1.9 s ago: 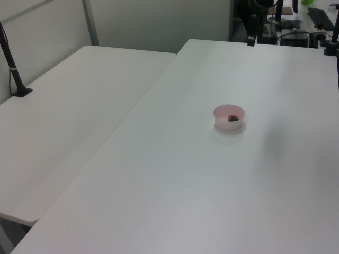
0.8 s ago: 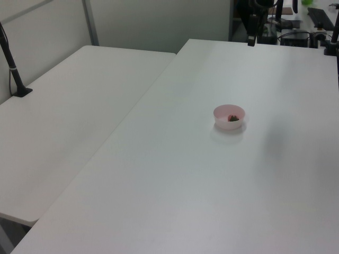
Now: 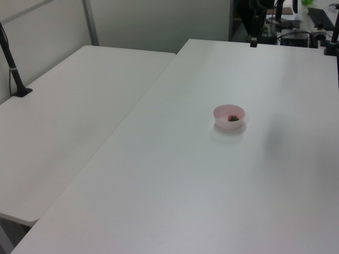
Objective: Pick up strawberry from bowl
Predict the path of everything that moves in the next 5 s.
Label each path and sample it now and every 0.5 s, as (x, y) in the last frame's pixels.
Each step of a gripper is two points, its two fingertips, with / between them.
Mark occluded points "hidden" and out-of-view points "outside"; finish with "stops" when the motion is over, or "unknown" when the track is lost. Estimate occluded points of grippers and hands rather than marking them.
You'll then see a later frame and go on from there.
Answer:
gripper: (258, 38)/(253, 48) (260, 52)/(260, 65) (249, 86)/(249, 96) (237, 104)/(231, 113) (233, 114)/(227, 123) (230, 117)/(226, 122) (228, 115)/(226, 119) (229, 115)/(226, 118) (234, 112)/(226, 123) (232, 117)/(229, 122) (231, 116)/(229, 118)

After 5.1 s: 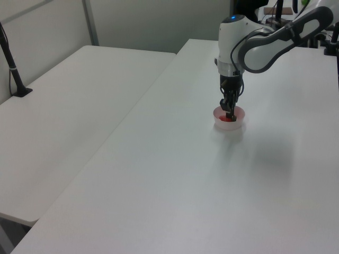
red strawberry: (227, 120) (227, 120) (226, 119) (222, 118) (219, 117) (219, 115) (223, 112) (223, 112) (223, 111) (223, 111) (225, 104)
pink bowl: (229, 117) (229, 117) (229, 117) (226, 117) (222, 116) (220, 114) (222, 112) stops
gripper: (230, 116)/(229, 118) (235, 117)/(229, 125) (234, 121)/(231, 126) (233, 123)/(232, 124) (230, 120)/(229, 121) (228, 116)/(224, 120) (226, 113)/(217, 121) (220, 113)/(215, 117) (223, 111)/(214, 119) (221, 114)/(216, 118) (223, 110)/(218, 115)

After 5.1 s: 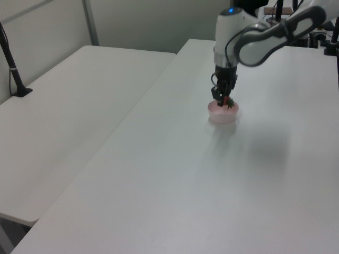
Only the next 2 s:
red strawberry: (226, 101) (255, 85) (268, 96) (273, 102) (272, 101)
gripper: (225, 102)/(220, 107) (253, 87)/(251, 92) (267, 98)/(266, 103) (268, 95)/(264, 106) (267, 53)/(258, 65)

